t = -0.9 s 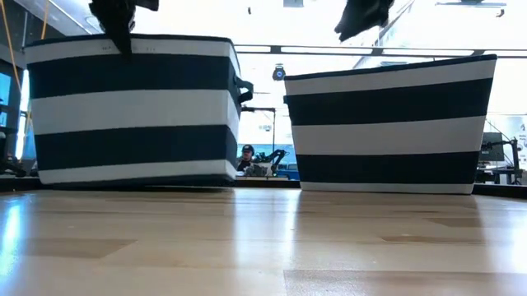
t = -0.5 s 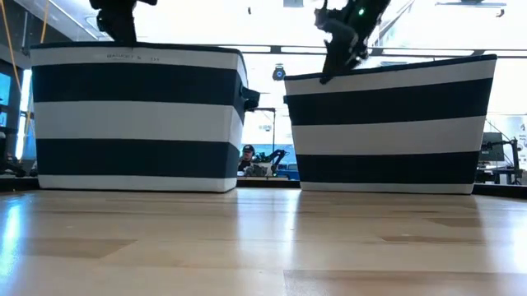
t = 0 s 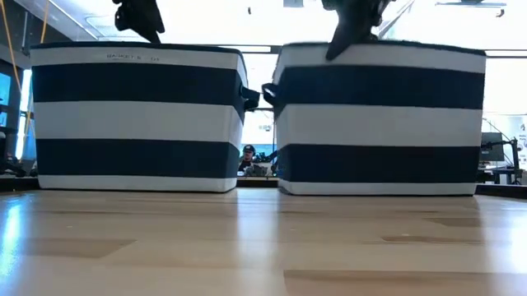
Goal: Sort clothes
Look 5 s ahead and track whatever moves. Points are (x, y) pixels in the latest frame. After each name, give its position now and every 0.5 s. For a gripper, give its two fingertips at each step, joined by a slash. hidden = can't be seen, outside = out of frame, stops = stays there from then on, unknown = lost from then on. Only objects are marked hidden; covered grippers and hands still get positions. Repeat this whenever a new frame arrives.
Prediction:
striped fabric basket: (379, 118) (404, 121) stops
robot's left gripper: (160, 44)/(163, 32) (167, 39)/(170, 27) (166, 39)/(170, 26) outside outside outside outside (157, 19)/(155, 10) (139, 9)/outside (124, 43)/(116, 38) (122, 72)/(114, 69)
robot's right gripper: (335, 64)/(335, 64) (343, 77)/(343, 77) (360, 72)/(362, 75) outside outside outside outside (437, 75)/(437, 75) (429, 81)/(429, 81) stops

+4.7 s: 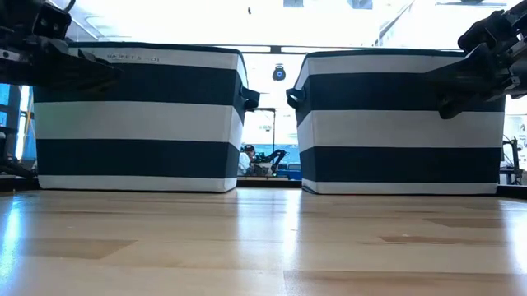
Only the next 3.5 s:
robot's left gripper: (122, 70)/(113, 68) (122, 72)/(114, 69) (122, 72)/(114, 70) (122, 72)/(114, 69) (126, 59)/(120, 56) (129, 52)/(124, 49) stops

